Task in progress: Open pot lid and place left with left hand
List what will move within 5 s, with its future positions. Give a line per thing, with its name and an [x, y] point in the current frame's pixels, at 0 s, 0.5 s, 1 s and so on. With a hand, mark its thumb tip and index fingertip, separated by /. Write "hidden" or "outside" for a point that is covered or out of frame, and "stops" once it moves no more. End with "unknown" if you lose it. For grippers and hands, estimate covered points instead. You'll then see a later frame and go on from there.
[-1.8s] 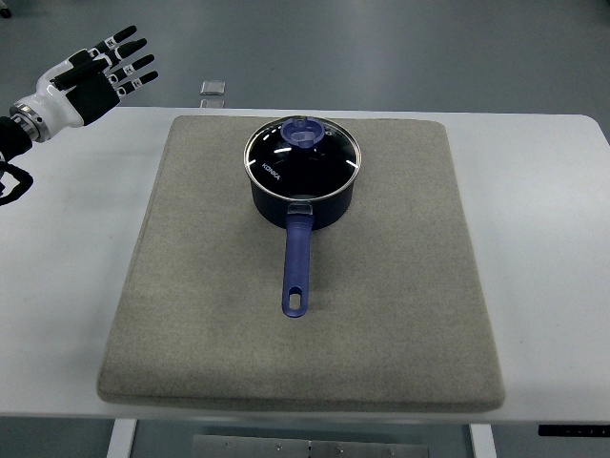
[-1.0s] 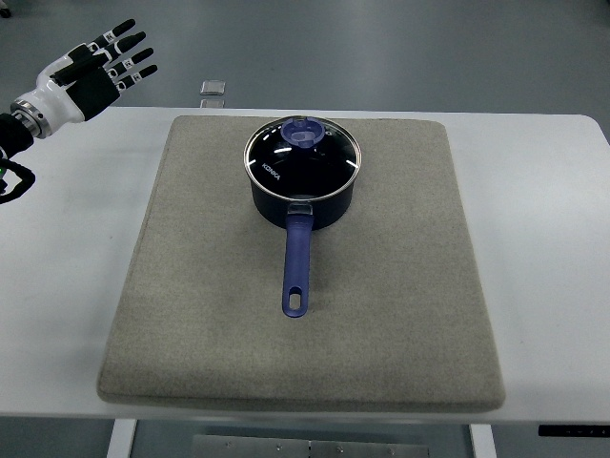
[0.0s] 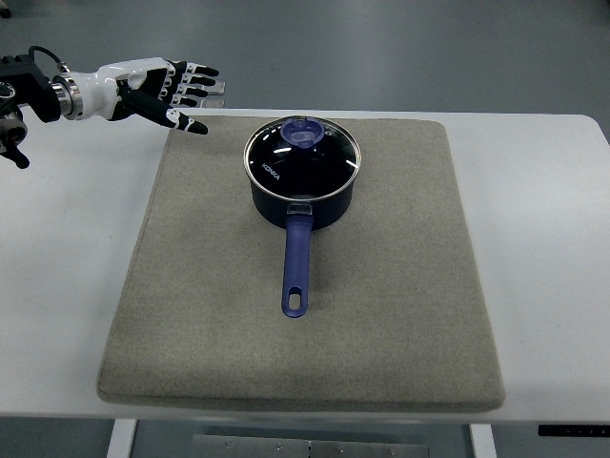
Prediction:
white and black robot hand: [207, 131]/[218, 73] [228, 126]/[256, 60] [254, 130]/[300, 77] [273, 140]/[329, 93] [280, 151]/[337, 104] [279, 154]/[335, 108] [281, 155]/[330, 117] [284, 154]/[327, 124] [285, 151]/[324, 125] stops

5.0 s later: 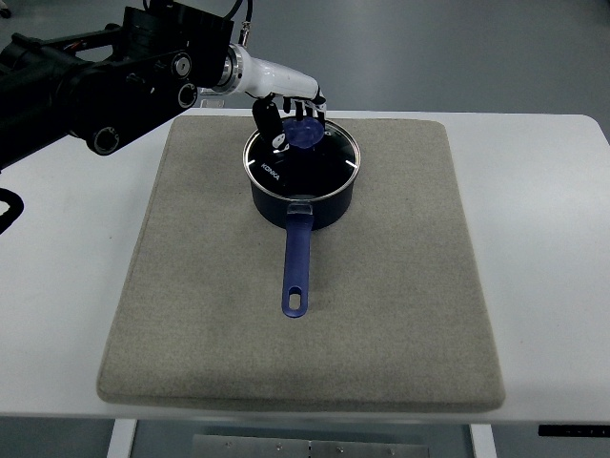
glass pot lid with blue knob: [301, 158] [301, 158] [300, 157] [282, 137] [251, 119] [183, 112] [168, 154] [185, 170] [190, 179] [193, 185] [193, 185]
white and black robot hand: [288, 149]/[323, 125] [287, 148]/[322, 124] [285, 146]/[320, 121] [267, 130]/[300, 99] [237, 113]/[267, 77] [169, 109]/[195, 71] [156, 150]/[180, 117] [174, 167]/[196, 135] [175, 174]/[201, 143] [178, 173]/[204, 142] [185, 140]/[193, 103]

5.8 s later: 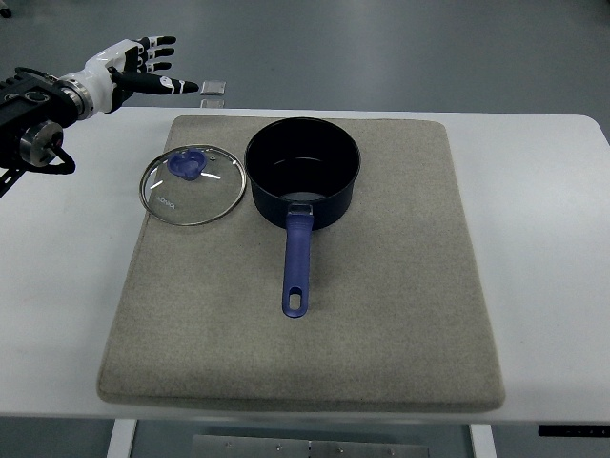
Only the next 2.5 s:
white and black robot hand: [197, 88]/[175, 40] [174, 75]/[164, 42] [168, 58]/[162, 36] [170, 54]/[162, 36] [171, 50]/[163, 35] [173, 48]/[163, 34]

